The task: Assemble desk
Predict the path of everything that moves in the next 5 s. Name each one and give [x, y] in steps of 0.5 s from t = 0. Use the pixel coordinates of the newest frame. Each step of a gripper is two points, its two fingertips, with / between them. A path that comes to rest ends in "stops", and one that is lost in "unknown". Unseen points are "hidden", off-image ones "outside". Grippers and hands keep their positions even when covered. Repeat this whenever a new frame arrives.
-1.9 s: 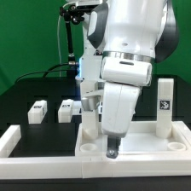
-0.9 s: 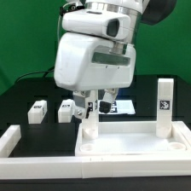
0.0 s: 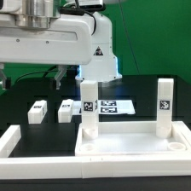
gripper: [10, 89]/[49, 89] [12, 90]/[49, 91] [11, 94]/[38, 92] [14, 95]/[40, 92] [27, 92]/[49, 89] [30, 97]/[51, 95] [31, 97]/[51, 96] [42, 100]/[62, 99] [47, 103]/[67, 102] [49, 105]/[69, 105] [52, 108]/[72, 109]

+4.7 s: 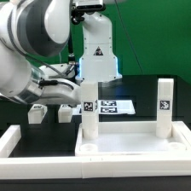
white desk leg: [66, 111] [66, 111] [65, 111] [67, 111] [68, 111] [67, 98] [82, 71] [107, 73] [113, 68] [113, 70] [130, 67]
gripper: [52, 106]/[72, 106] [53, 110]/[73, 110] [53, 111]/[73, 112] [59, 111]/[67, 111] [59, 111]/[67, 111] [56, 97]/[65, 97] [72, 68]/[81, 67] [97, 66]/[107, 66] [103, 56]/[115, 55] [105, 56]/[117, 54] [119, 49]/[133, 47]

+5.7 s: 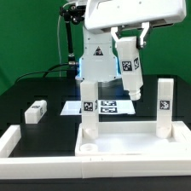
white desk leg: [130, 67] [138, 66] [146, 65] [155, 66] [166, 77] [168, 86] [171, 95] [174, 103] [177, 111] [179, 114] [181, 117]
gripper: [119, 49]/[133, 47] [125, 50]/[139, 48] [134, 42]/[150, 40] [145, 43]/[162, 41] [161, 57]/[178, 57] [159, 60]/[176, 60] [170, 80]/[186, 79] [171, 87]/[187, 87] [171, 90]/[187, 90] [173, 93]/[189, 93] [174, 98]/[189, 98]

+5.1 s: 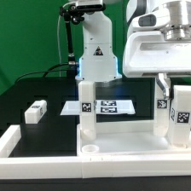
gripper: [174, 98]/[189, 98] [174, 99]/[189, 98] [164, 99]/outside [164, 99]/outside [165, 82]/outside [158, 73]/outside [157, 80]/outside [164, 98]/outside [171, 98]/outside [174, 97]/outside [174, 98]/[185, 102]

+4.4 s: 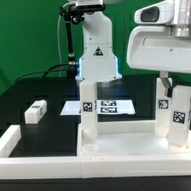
gripper: [175, 98]/outside [174, 98]/[186, 102] [180, 98]/[183, 101] [178, 97]/[186, 103] [170, 98]/outside [163, 102]/outside [165, 106]/outside [172, 106]/[189, 108] [171, 106]/[178, 109] [179, 105]/[180, 109] [173, 101]/outside

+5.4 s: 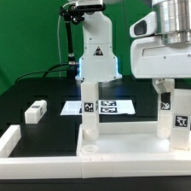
gripper: [169, 103]/outside [162, 104]/outside [171, 104]/[187, 106] [172, 103]/[180, 106] [175, 103]/[177, 107] [172, 106]/outside [165, 107]/outside [162, 110]/outside [172, 110]/[188, 112] [178, 109]/[183, 113] [182, 108]/[184, 115]

